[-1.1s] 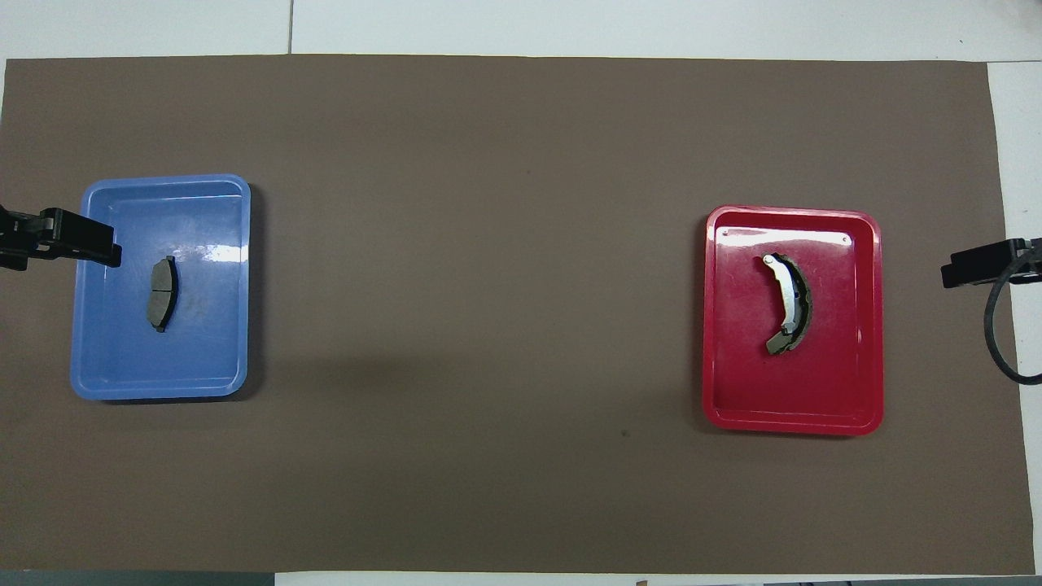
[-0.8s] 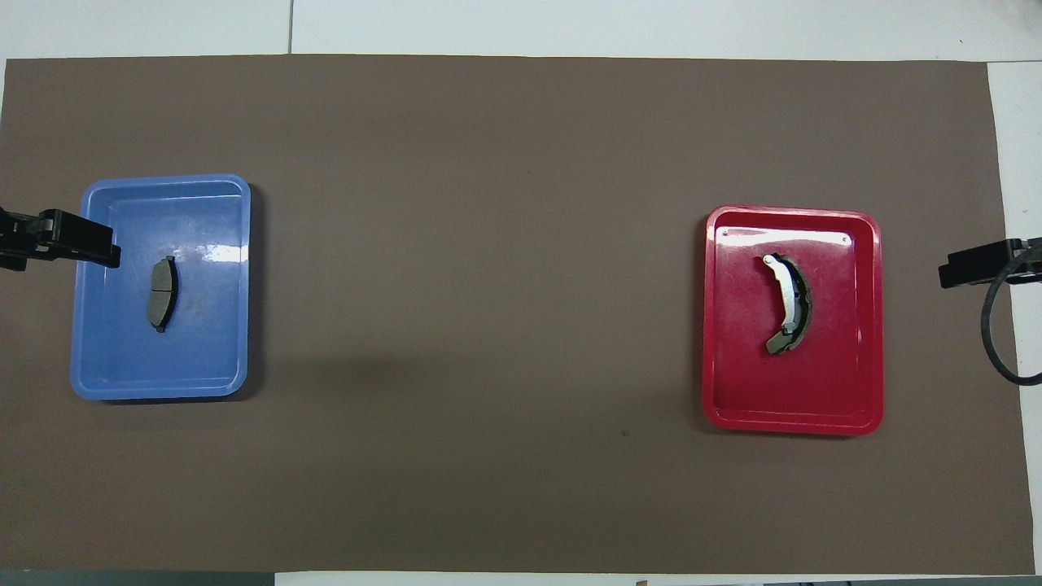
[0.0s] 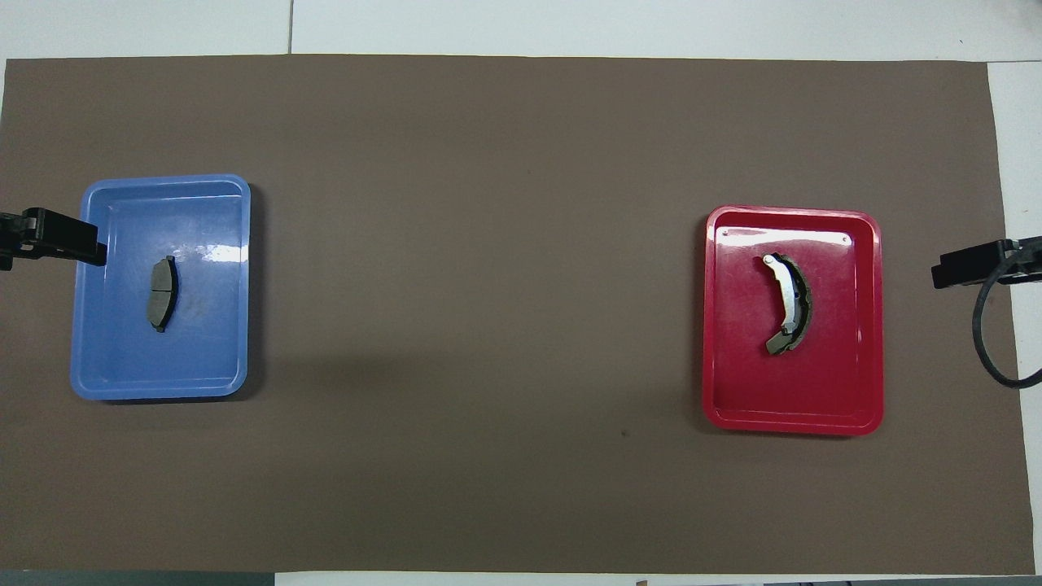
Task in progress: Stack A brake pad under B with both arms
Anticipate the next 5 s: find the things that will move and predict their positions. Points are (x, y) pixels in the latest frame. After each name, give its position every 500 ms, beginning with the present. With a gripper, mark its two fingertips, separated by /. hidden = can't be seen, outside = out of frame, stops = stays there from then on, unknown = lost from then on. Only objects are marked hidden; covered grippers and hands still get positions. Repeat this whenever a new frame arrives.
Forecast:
flat dark brake pad: (163, 293) (163, 293) (163, 293) (163, 293) (162, 292) (159, 282) (226, 257) (370, 267) (455, 281) (466, 286) (466, 286)
curved brake shoe with white rib: (788, 303) (788, 303) (788, 303) (788, 303) (788, 303) (788, 303) (787, 302) (794, 297) (815, 276) (823, 252) (762, 246)
robot's left gripper: (88, 251)/outside (98, 246)/(18, 253) (128, 261)/(62, 267) (178, 277)/(122, 282) (179, 292)/(144, 296) (169, 288)/(145, 290) (236, 256)/(211, 259) (406, 268)/(382, 271) (471, 284)/(447, 285) (476, 283)/(446, 285) (438, 246)/(380, 255)
robot's right gripper: (1036, 269)/(942, 275) (1012, 261)/(923, 268) (903, 269)/(830, 277) (838, 278)/(776, 282) (821, 291)/(763, 292) (813, 294)/(765, 295) (808, 296)/(771, 297) (805, 299)/(778, 299) (844, 267)/(814, 269) (843, 246)/(811, 247) (804, 239)/(772, 242)

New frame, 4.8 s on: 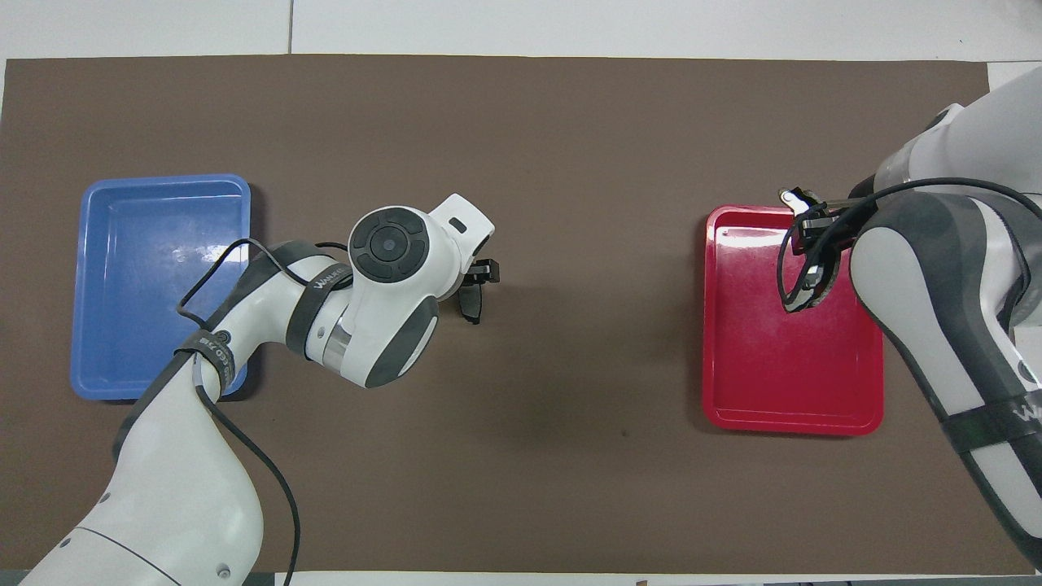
curved brake shoe with white rib: (811, 249) (700, 246) (573, 257) hidden hidden hidden hidden (461, 290) stops
robot's left gripper: (475, 270)/(422, 275) (365, 224)/(304, 236) (223, 231)/(153, 240) (85, 238)/(0, 247) (56, 243)/outside (89, 254)/(5, 263) (114, 248)/(30, 257) (107, 248)/(23, 259) stops
robot's right gripper: (831, 245)/(799, 246) (730, 234)/(698, 239) (577, 253)/(547, 259) (496, 264)/(470, 273) (493, 271)/(468, 281) (493, 272)/(469, 282) (499, 270)/(452, 290) (576, 223)/(512, 240) (861, 225)/(776, 228) outside/(961, 278) outside/(971, 287)

